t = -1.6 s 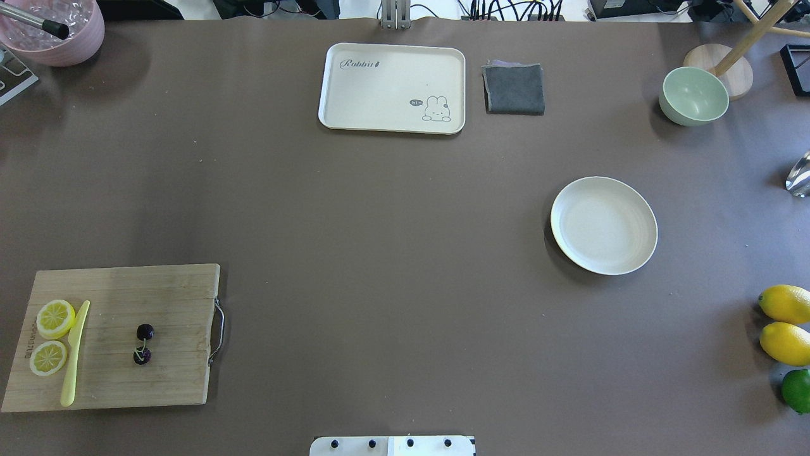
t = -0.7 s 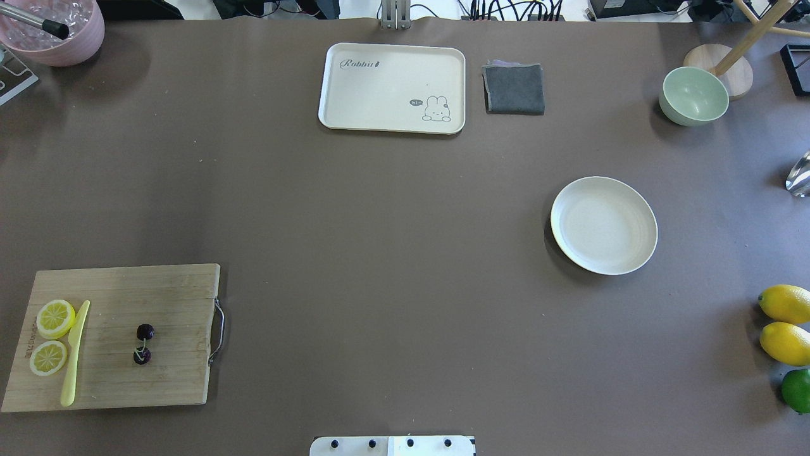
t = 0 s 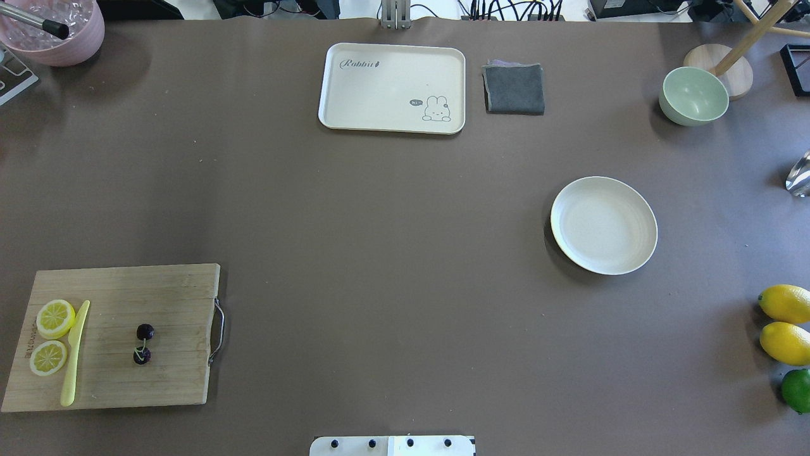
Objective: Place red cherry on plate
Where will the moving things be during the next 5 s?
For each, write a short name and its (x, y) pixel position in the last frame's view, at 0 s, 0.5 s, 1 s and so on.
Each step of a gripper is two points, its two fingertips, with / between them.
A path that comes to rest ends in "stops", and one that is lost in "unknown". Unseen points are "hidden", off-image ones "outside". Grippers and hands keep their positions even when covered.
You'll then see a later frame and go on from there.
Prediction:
round white plate: (604, 225) (604, 225) (604, 225) (604, 225) (604, 225) (604, 225) (604, 225) (604, 225) (604, 225) (570, 225) (506, 224)
robot's right gripper: outside outside outside outside outside outside (731, 207)/(768, 204) (648, 212)/(680, 211) (634, 223)/(660, 221) (636, 221)/(638, 221) (582, 210)/(584, 210)

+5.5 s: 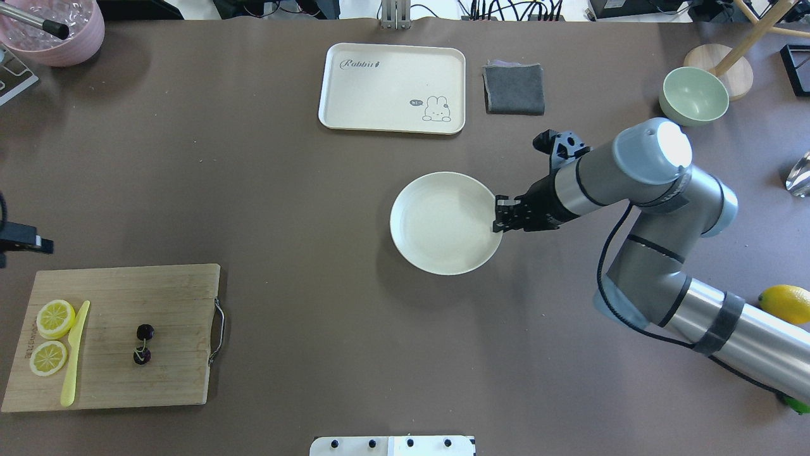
round white plate: (445, 223) (400, 248) (391, 259) stops
pair of dark red cherries: (143, 345) (143, 345) (143, 345) (143, 345) (144, 344) (168, 334) (239, 312) (325, 281) (382, 260) stops
robot's left gripper: (3, 260)/(47, 248) (92, 313)/(135, 298) (117, 333)/(159, 321) (130, 341)/(166, 332) (142, 338)/(154, 335) (153, 331)/(165, 328) (247, 301)/(255, 298) (362, 259)/(370, 256) (380, 253)/(388, 249) (332, 243)/(372, 227) (185, 190)/(234, 185)
robot's right gripper: (495, 228)/(497, 229) (446, 257)/(449, 257) (439, 267)/(441, 267) (435, 247)/(459, 255) (436, 237)/(477, 250) (466, 221)/(506, 236) (549, 203)/(588, 214) (637, 202)/(675, 208) (706, 212)/(745, 214) (731, 208)/(770, 210) (769, 194)/(808, 194)

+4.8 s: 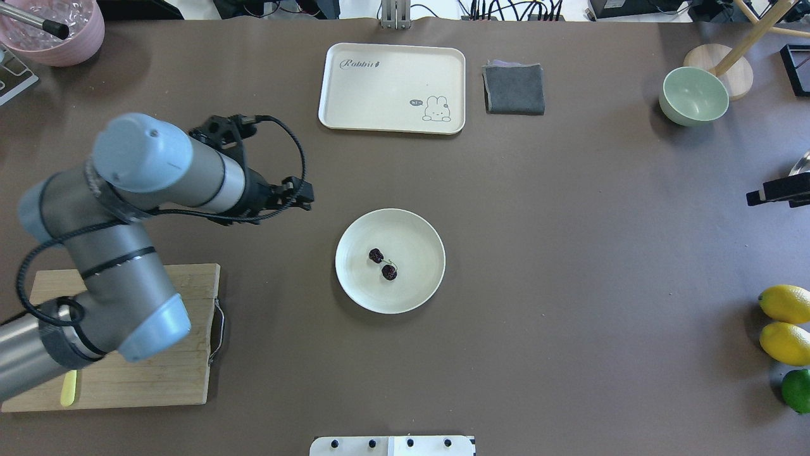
robot's left gripper: (259, 216)/(306, 204) (50, 157)/(100, 166) outside outside outside outside outside outside outside outside outside
robot's right gripper: (750, 200)/(789, 201) (797, 188)/outside outside outside stops

